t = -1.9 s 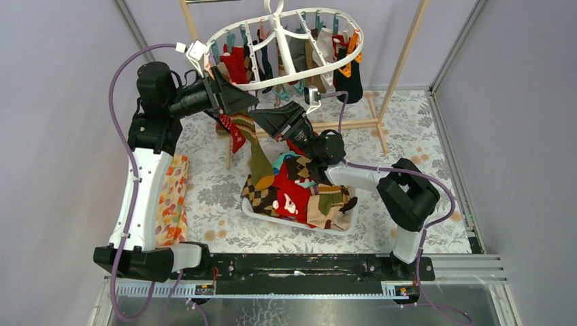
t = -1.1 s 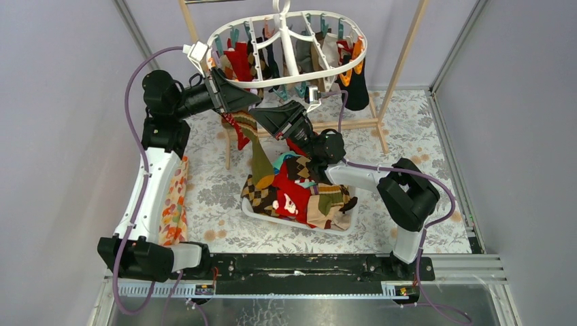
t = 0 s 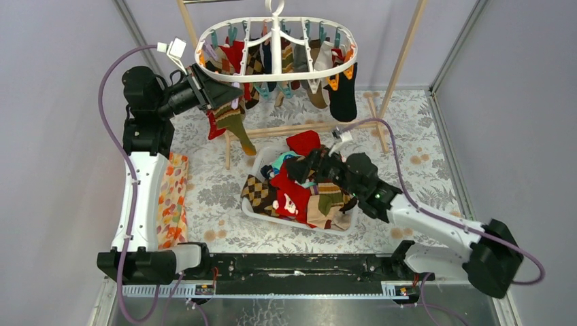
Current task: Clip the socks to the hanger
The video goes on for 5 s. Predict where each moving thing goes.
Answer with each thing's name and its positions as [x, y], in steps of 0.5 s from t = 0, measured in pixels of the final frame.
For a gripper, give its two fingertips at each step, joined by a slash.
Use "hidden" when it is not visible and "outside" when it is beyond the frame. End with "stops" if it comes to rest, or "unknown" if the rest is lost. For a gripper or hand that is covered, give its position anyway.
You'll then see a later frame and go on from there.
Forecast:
brown argyle sock: [304, 170] [304, 170] [304, 170] [304, 170] [304, 168] [304, 168] [304, 172] [305, 178] [305, 178] [303, 173] [279, 159]
robot's right gripper: [285, 164]/[303, 159] [308, 176]/[328, 172] [306, 185]/[320, 179] [308, 177]/[309, 177] [298, 161]/[298, 161] [289, 168]/[304, 164] [286, 167]/[300, 162] [285, 184]/[294, 172] [290, 174]/[291, 172] [290, 166]/[290, 166] [280, 137]/[280, 137]

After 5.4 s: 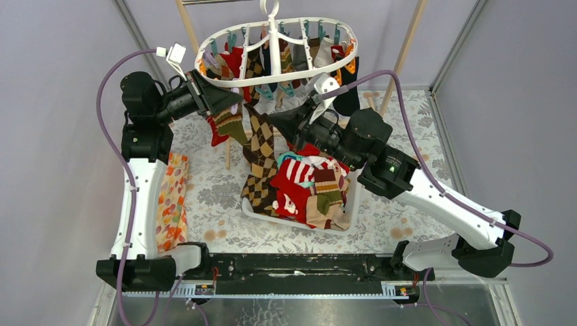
brown argyle sock: [261, 150] [276, 180] [283, 188] [286, 190] [288, 190] [289, 191] [289, 189] [288, 188] [288, 193] stops
robot's right gripper: [268, 116]/[268, 116] [257, 155]/[257, 155] [300, 165]/[300, 165] [302, 165]/[309, 168] [307, 167]/[315, 172] [309, 177]/[315, 182] [307, 180]/[307, 180] [304, 169]/[304, 169] [296, 165]/[296, 165] [302, 185]/[306, 186] [305, 184]/[305, 184]

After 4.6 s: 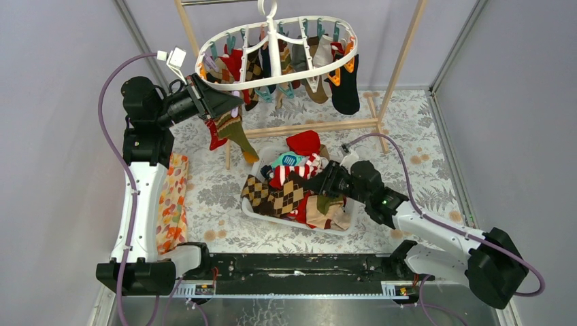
brown argyle sock: [288, 195] [288, 195] [272, 189] [256, 175] [246, 157] [247, 161] [244, 154] [251, 151] [248, 162] stops
robot's right gripper: [303, 183]/[306, 184] [303, 183]/[303, 183] [276, 170]/[276, 170] [243, 153]/[243, 153] [238, 130]/[238, 130] [239, 129]/[239, 129] [241, 124]/[241, 124] [245, 120]/[245, 120] [244, 129]/[244, 129] [239, 129]/[239, 129] [239, 133]/[239, 133]

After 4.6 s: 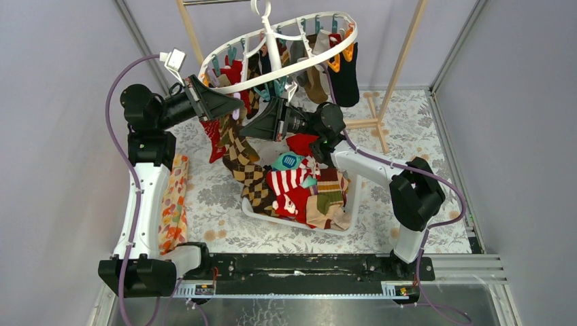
brown argyle sock: [246, 167] [245, 165] [244, 163] [243, 160] [243, 155] [245, 145] [252, 142] [257, 136] stops
robot's left gripper: [243, 101]/[244, 101] [243, 101]/[244, 101] [243, 102]/[244, 102] [243, 102]/[244, 102] [243, 102]/[244, 102] [243, 104]/[245, 104] [238, 106]/[245, 110] [221, 131]/[238, 135] [177, 150]/[202, 152] [189, 157]/[209, 152] [206, 154]/[226, 152]
robot's right gripper: [239, 132]/[239, 132] [239, 130]/[239, 130] [239, 123]/[239, 123] [244, 119]/[244, 119] [246, 116]/[246, 116] [246, 113]/[246, 113] [254, 116]/[253, 113] [272, 145]/[281, 142] [323, 149]/[346, 151] [392, 142]/[417, 155] [398, 162]/[421, 173]

